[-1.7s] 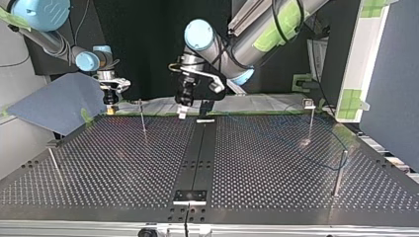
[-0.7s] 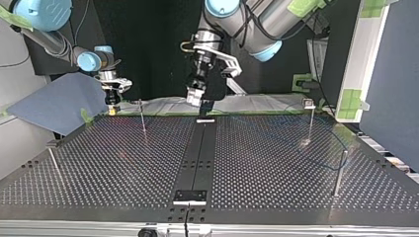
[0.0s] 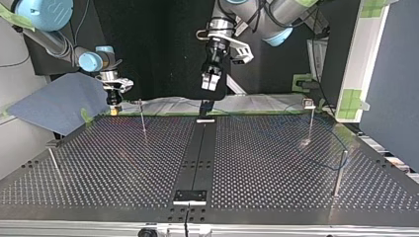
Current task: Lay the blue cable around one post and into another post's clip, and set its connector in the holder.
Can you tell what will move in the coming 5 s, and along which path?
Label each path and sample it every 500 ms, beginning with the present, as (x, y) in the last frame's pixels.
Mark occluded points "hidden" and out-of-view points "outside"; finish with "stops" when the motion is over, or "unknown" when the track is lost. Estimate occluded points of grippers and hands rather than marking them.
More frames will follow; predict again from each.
blue cable with connector: (267, 136) (267, 136) (267, 136) (266, 136) (264, 137) (262, 138) (260, 139) (257, 136) (252, 133) (239, 124) (226, 114)
robot's left gripper: (208, 88) (213, 73) (222, 58) (233, 43) (244, 29) (235, 33) (226, 37) stops
robot's right gripper: (116, 111) (116, 111) (114, 111) (109, 112) (106, 118) (106, 123) (105, 128) (102, 134) (100, 138) (95, 139) (87, 137)

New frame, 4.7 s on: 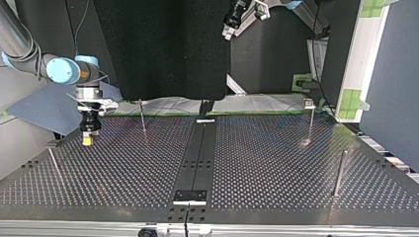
blue cable with connector: (233, 121) (221, 110) (208, 98) (196, 89) (187, 87) (185, 88) stops
robot's right gripper: (91, 140) (86, 136) (75, 140) (69, 133) (47, 133) (46, 132) (46, 131) (49, 132) (49, 131) (52, 134) (45, 136)

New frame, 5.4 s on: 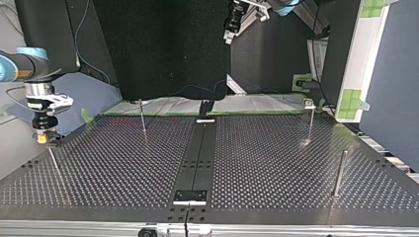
robot's right gripper: (47, 136) (50, 138) (55, 137) (52, 139) (52, 139) (53, 140) (53, 140) (52, 141) (52, 140) (52, 140) (55, 141)

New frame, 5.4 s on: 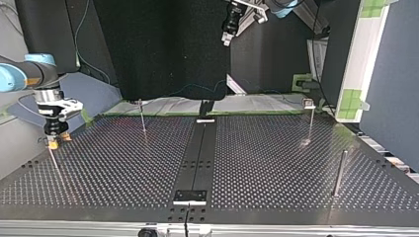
robot's left gripper: (225, 42) (226, 42) (226, 42) (226, 42) (226, 42) (226, 42) (226, 42) (226, 42) (226, 42) (213, 49) (202, 50)
robot's right gripper: (59, 141) (64, 141) (67, 140) (72, 137) (70, 136) (75, 133) (86, 130) (104, 127) (116, 117) (128, 106) (125, 113)

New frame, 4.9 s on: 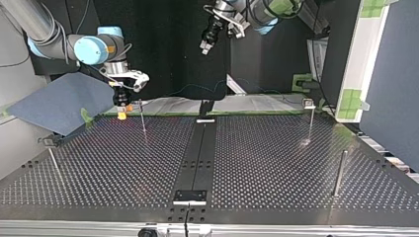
robot's left gripper: (204, 50) (195, 48) (188, 49) (187, 53) (190, 54) (192, 54) (182, 49) (182, 49) (184, 48) (185, 46) (171, 59)
robot's right gripper: (125, 112) (126, 111) (123, 107) (125, 97) (127, 89) stops

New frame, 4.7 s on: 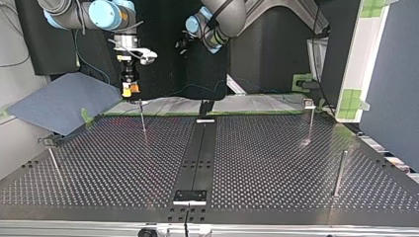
robot's left gripper: (180, 49) (169, 63) (165, 76) (158, 86) (160, 97) (157, 89) (155, 78) (153, 81) (160, 89) (161, 93) (162, 99)

